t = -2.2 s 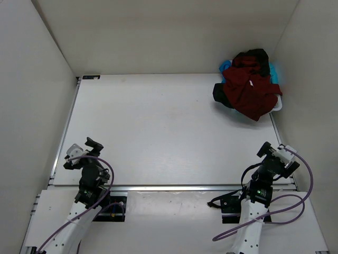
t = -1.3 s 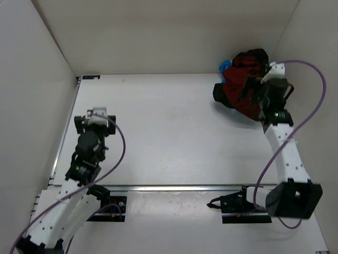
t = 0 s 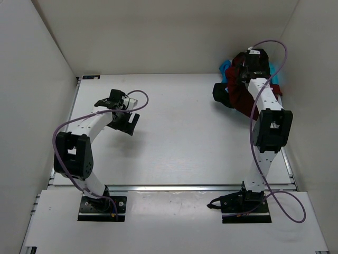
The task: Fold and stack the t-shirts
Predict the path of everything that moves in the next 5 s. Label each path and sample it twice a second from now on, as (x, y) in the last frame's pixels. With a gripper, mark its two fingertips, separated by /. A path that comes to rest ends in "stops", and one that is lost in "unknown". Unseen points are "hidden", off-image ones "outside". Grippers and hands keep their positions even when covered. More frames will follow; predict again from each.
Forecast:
dark red t-shirt: (250, 87) (240, 78) (177, 78) (186, 122) (190, 126) (189, 126) (188, 126) (185, 121) (180, 115) (171, 118) (174, 130)
robot's left gripper: (117, 129)/(132, 134) (110, 129)/(125, 135) (114, 123)/(129, 127) (104, 117)/(121, 121) (143, 135)/(155, 145) (150, 121)/(162, 126) (159, 144)/(170, 151) (171, 145)/(171, 145) (130, 107)/(130, 107) (120, 103)/(120, 103) (135, 113)/(135, 113)
robot's right gripper: (240, 82)/(242, 82) (260, 56)/(262, 56) (190, 52)/(193, 51) (184, 110)/(201, 105) (194, 116)/(211, 113) (206, 131)/(221, 131) (205, 129)/(207, 129) (206, 126)/(207, 126) (214, 108)/(216, 108) (199, 85)/(201, 85) (199, 116)/(200, 116)

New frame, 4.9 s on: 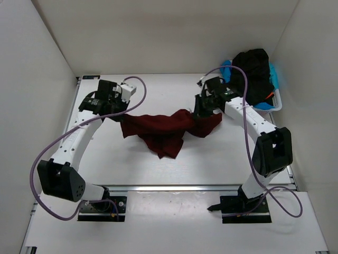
dark red t-shirt: (169, 130) (191, 138) (195, 143) (191, 137) (187, 129) (166, 113) (164, 125) stops
robot's left gripper: (124, 117)/(124, 117) (206, 116)/(211, 132) (153, 131)/(165, 141) (157, 145)/(167, 151) (154, 130)/(154, 130) (134, 110)/(134, 110) (110, 138)/(124, 149) (118, 132)/(124, 134) (119, 144)/(126, 144) (116, 145)/(125, 145) (118, 146)/(126, 146)
robot's right gripper: (193, 118)/(194, 118) (211, 115)/(229, 118) (213, 144)/(233, 147) (209, 170)/(222, 172) (211, 144)/(212, 144) (204, 104)/(205, 104) (206, 153)/(220, 150) (216, 138)/(229, 139) (222, 140)/(235, 144) stops

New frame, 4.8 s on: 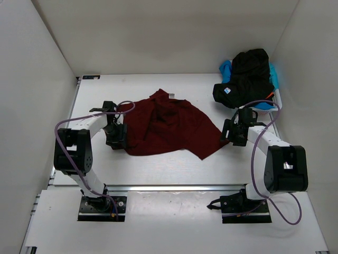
dark red t-shirt: (165, 127) (165, 127) (165, 127) (164, 128) (163, 119) (162, 108) (157, 120) (159, 97) (166, 88) (165, 114) (164, 128)
robot's left gripper: (118, 148)/(126, 147) (118, 143)/(126, 142) (121, 141)/(121, 141) (117, 142)/(117, 142) (113, 129)/(113, 129) (95, 64)/(95, 64) (104, 155)/(104, 155) (104, 80)/(104, 80) (88, 71)/(88, 71) (108, 148)/(108, 148) (105, 155)/(105, 155)
robot's right gripper: (221, 140)/(233, 144) (220, 140)/(233, 144) (219, 139)/(232, 143) (215, 141)/(225, 141) (210, 128)/(211, 128) (229, 73)/(230, 73) (213, 150)/(214, 150) (210, 74)/(212, 74) (231, 90)/(232, 90) (219, 155)/(220, 154) (220, 155)/(221, 155)

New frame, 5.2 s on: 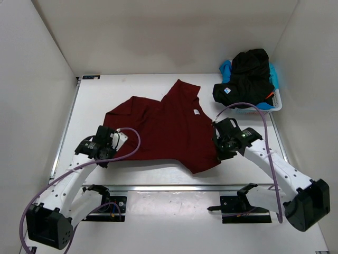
robot's left gripper: (101, 160)/(103, 162) (90, 131)/(106, 142) (114, 103)/(125, 112) (109, 107)/(119, 114) (102, 107)/(115, 113) (116, 95)/(125, 101) (128, 98)/(136, 104) (115, 94)/(123, 99) (100, 76)/(110, 81) (94, 97)/(108, 101) (89, 155)/(106, 154)
robot's right gripper: (218, 159)/(220, 159) (201, 132)/(213, 128) (192, 99)/(194, 100) (192, 108)/(193, 108) (197, 108)/(198, 108) (192, 107)/(193, 107) (191, 109)/(192, 109) (191, 109)/(192, 109) (192, 107)/(194, 108) (197, 110)/(202, 110) (208, 163)/(217, 162)

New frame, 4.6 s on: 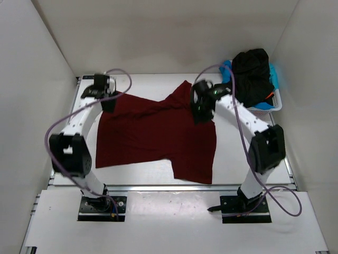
dark red t-shirt: (160, 133) (160, 133) (159, 118) (158, 100) (159, 87) (163, 105) (163, 128) (173, 76) (161, 112) (160, 125) (159, 135)
robot's left gripper: (93, 106)/(107, 110) (89, 157)/(106, 155) (96, 162)/(107, 160) (103, 153)/(103, 153) (93, 50)/(93, 50) (105, 138)/(105, 138) (100, 150)/(100, 150) (101, 53)/(101, 53) (110, 123)/(110, 123) (103, 150)/(103, 150) (99, 165)/(99, 165)
robot's right gripper: (197, 123)/(203, 122) (208, 169)/(218, 168) (204, 173)/(213, 174) (206, 163)/(207, 163) (223, 45)/(224, 45) (214, 145)/(215, 145) (214, 152)/(215, 152) (235, 33)/(237, 33) (220, 129)/(221, 129) (216, 159)/(217, 159) (220, 152)/(221, 152)

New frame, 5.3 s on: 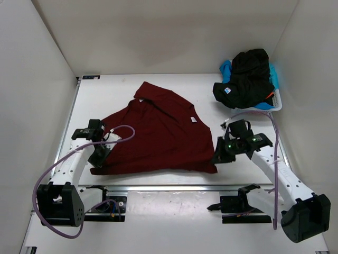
dark red t-shirt: (157, 135) (157, 142) (157, 142) (157, 140) (157, 130) stops
robot's left gripper: (98, 168)/(98, 168) (82, 161)/(95, 170) (99, 125)/(110, 133) (104, 125)/(112, 132) (107, 111)/(117, 117) (112, 95)/(119, 99) (110, 106)/(119, 111) (87, 149)/(100, 149) (87, 154)/(99, 150) (83, 159)/(93, 154) (94, 157)/(94, 157)
robot's right gripper: (212, 162)/(213, 162) (218, 153)/(226, 155) (182, 94)/(183, 94) (183, 105)/(184, 105) (206, 102)/(207, 102) (194, 93)/(196, 93) (198, 109)/(207, 109) (199, 162)/(211, 160) (200, 176)/(214, 175) stops

